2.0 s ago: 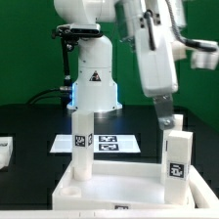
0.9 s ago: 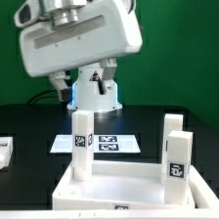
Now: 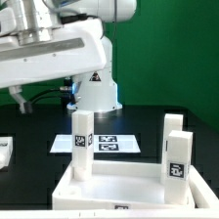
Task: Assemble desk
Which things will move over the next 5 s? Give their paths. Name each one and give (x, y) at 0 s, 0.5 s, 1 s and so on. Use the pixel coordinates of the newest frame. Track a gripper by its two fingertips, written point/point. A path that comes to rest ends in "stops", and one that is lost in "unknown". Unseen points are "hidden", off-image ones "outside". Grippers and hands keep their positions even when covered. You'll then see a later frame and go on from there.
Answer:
white desk leg: (4, 152) (4, 152) (4, 152) (4, 152) (4, 152) (7, 151) (10, 150) (24, 144) (30, 139) (43, 140) (42, 142)
gripper: (28, 114)/(67, 107) (18, 118)/(56, 112) (1, 126)/(36, 122) outside/(33, 129) outside/(29, 137) outside/(18, 148) outside/(19, 150) (16, 146)/(29, 143) (27, 139)/(38, 136) (45, 140)/(51, 136) (53, 143)/(52, 138)

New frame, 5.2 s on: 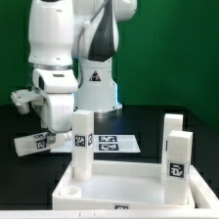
white desk leg: (42, 143) (39, 144) (37, 144) (36, 146) (35, 147) stops
gripper: (48, 141)/(44, 137) (50, 141)/(40, 137) (46, 141)/(35, 137) (44, 139)/(21, 130) (30, 136)/(13, 125) (26, 137)/(21, 125) (30, 138)/(47, 129) (25, 139)/(52, 133) (13, 140)/(47, 137) (15, 144)/(42, 146) (16, 146)/(45, 144)

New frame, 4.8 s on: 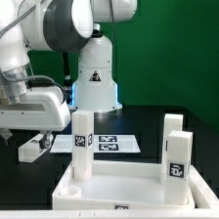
white desk leg: (35, 147) (35, 147) (37, 147) (37, 147) (37, 147) (39, 147) (41, 144) (35, 121) (27, 104) (20, 103) (57, 116)
gripper: (14, 146)/(42, 147) (20, 148)/(47, 146) (12, 141)/(40, 138) (17, 143)/(45, 141) (24, 147)/(51, 146) (26, 148)/(52, 148) (33, 148)/(45, 147) (27, 122)/(41, 119) (23, 119)/(37, 116) (7, 96)/(25, 92) (48, 109)/(67, 107)

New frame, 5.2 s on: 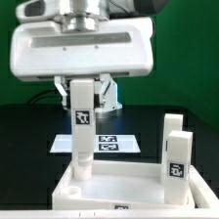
white desk leg: (83, 121) (77, 133) (73, 142) (71, 146) (69, 150) (68, 155) (68, 160) (68, 161) (67, 161) (70, 161) (77, 163)
white desk leg: (83, 141) (83, 141) (83, 141) (83, 141) (83, 141) (82, 141) (80, 141) (80, 141) (80, 141) (81, 141) (77, 144)
white desk leg: (172, 145) (172, 145) (172, 145) (172, 145) (172, 145) (171, 145) (169, 145) (169, 145) (169, 145) (170, 145) (166, 142)
white desk leg: (178, 168) (178, 168) (178, 168) (178, 168) (178, 168) (177, 168) (175, 168) (175, 168) (175, 168) (180, 167) (184, 163)
gripper: (72, 108)/(92, 107) (67, 115)/(87, 114) (63, 131)/(83, 131) (64, 138)/(83, 138) (58, 138)/(78, 138) (60, 144)/(79, 144) (59, 148)/(78, 148) (53, 141)/(94, 139) (49, 142)/(93, 137) (53, 141)/(79, 139) (64, 141)/(78, 144)

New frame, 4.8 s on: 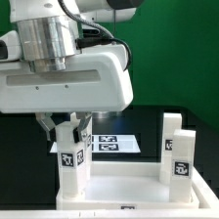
white desk leg: (71, 162) (81, 165) (82, 166) (82, 166) (84, 166) (86, 166) (89, 166) (91, 167) (91, 167) (95, 166) (99, 166)
white desk leg: (81, 142) (73, 146) (70, 147) (70, 147) (69, 147) (65, 148) (63, 149) (63, 149) (63, 149) (62, 150) (61, 150)
white desk leg: (171, 144) (160, 140) (154, 139) (154, 139) (151, 138) (144, 136) (139, 134) (139, 134) (138, 134) (133, 132) (128, 131)
white desk leg: (182, 167) (184, 159) (182, 157) (182, 157) (181, 156) (177, 152) (175, 149) (175, 149) (174, 148) (172, 146) (169, 143)
white desk top: (126, 189) (125, 187) (123, 186) (123, 186) (121, 185) (118, 184) (116, 183) (116, 183) (115, 183) (114, 182) (113, 181)
gripper: (59, 141)/(76, 141) (74, 142)/(79, 147) (67, 142)/(93, 146) (58, 146)/(103, 142) (66, 146)/(105, 141) (75, 145)/(89, 147) (79, 144)/(86, 148) (80, 144)/(96, 149) (70, 148)/(111, 147) (77, 150)/(115, 146) (87, 149)/(106, 149)

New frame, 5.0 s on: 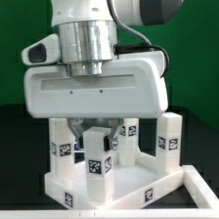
white desk leg: (99, 166) (101, 167) (106, 167) (107, 166) (107, 166) (109, 166) (112, 167) (118, 168) stops
white desk leg: (61, 150) (63, 150) (64, 149) (64, 149) (64, 149) (65, 150) (66, 152) (67, 153) stops
white desk leg: (128, 131) (129, 131) (128, 130) (128, 130) (128, 130) (127, 130) (125, 130) (122, 129) (120, 129) stops
white desk leg: (169, 143) (170, 142) (169, 142) (169, 142) (169, 142) (169, 141) (168, 140) (167, 140) stops
gripper: (87, 149)/(106, 149) (92, 147)/(104, 150) (103, 145)/(104, 152) (103, 146)/(133, 153) (85, 151)/(131, 149) (97, 150)/(116, 151) (102, 150)/(113, 153) (115, 149)/(112, 155) (117, 146)/(127, 157) (109, 148)/(139, 155) (110, 150)/(146, 152)

